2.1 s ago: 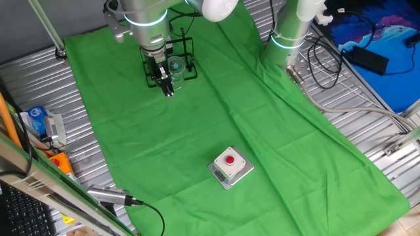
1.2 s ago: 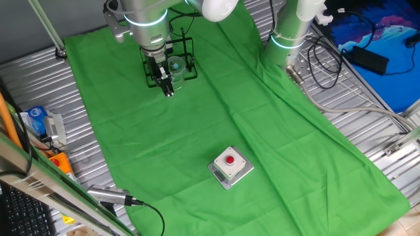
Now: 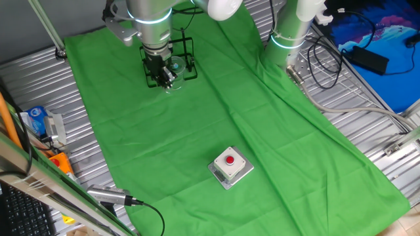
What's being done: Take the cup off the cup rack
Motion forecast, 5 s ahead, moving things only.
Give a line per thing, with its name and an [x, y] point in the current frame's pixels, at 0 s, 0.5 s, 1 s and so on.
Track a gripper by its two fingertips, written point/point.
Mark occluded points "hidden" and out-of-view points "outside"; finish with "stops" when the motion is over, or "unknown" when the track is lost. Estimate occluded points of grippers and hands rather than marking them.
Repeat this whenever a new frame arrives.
gripper: [165, 89]/[160, 85] [162, 87]/[162, 87] [162, 87]/[162, 87] [160, 87]/[160, 87] [147, 92]/[147, 92] [136, 95]/[136, 95] [133, 97]/[133, 97] [144, 109]/[144, 109] [155, 114]/[155, 114] [167, 112]/[167, 112] [174, 110]/[174, 110]

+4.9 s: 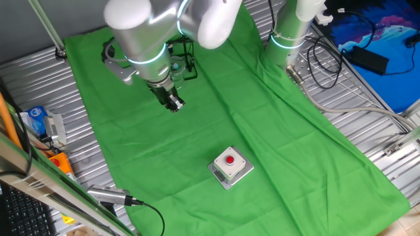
gripper: [174, 110]/[174, 110] [175, 110]/[175, 110] [175, 109]/[175, 109] [176, 110]/[176, 110] [192, 110]/[187, 108] [195, 97]/[179, 93] [194, 78]/[177, 77] [194, 72]/[178, 72] [194, 73]/[178, 71] [196, 75]/[175, 70] [196, 74]/[175, 69]

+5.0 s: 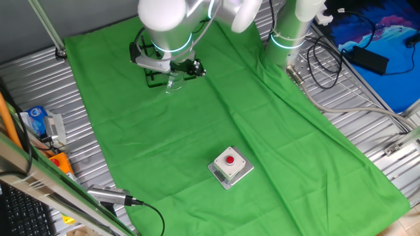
gripper: [196, 74]/[175, 69] [191, 64]/[169, 61] [184, 66]/[163, 65] [184, 68]/[162, 67] [184, 68]/[162, 68] [188, 67]/[160, 68] [191, 66]/[165, 66] [190, 64]/[163, 64] [189, 65]/[163, 65] stops

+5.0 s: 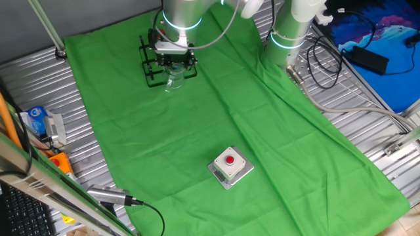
clear glass cup with handle: [175, 74] [173, 70] [171, 66] [170, 62] [168, 63] [167, 66] [165, 71] [164, 75] stops
gripper: [187, 68]/[164, 68] [185, 67]/[165, 67] [182, 63]/[162, 62] [182, 55]/[160, 52] [181, 55]/[159, 50] [180, 60]/[158, 54] [174, 69]/[154, 62] [173, 73]/[154, 66] stops

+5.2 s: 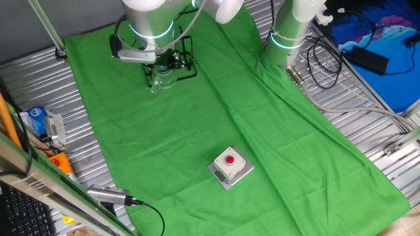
clear glass cup with handle: [164, 77] [165, 81] hidden hidden hidden hidden hidden hidden hidden hidden [165, 139]
gripper: [174, 69]/[152, 68] [174, 71]/[152, 68] [173, 93]/[152, 90] [175, 106]/[154, 101] [176, 109]/[155, 102] [175, 112]/[155, 106] [176, 113]/[156, 105] [177, 119]/[158, 110] [177, 118]/[158, 110] [179, 117]/[157, 109] [175, 107]/[153, 99]

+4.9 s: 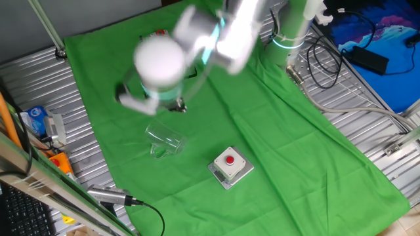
gripper: [176, 109]/[154, 101] [166, 105]/[146, 98] [161, 107]/[146, 102] [160, 107]/[147, 103] [159, 107]/[148, 104] [160, 108]/[149, 102] [156, 110]/[146, 105] [149, 115]/[140, 112] [149, 125]/[141, 122] [152, 131]/[144, 128] [151, 133]/[146, 130]

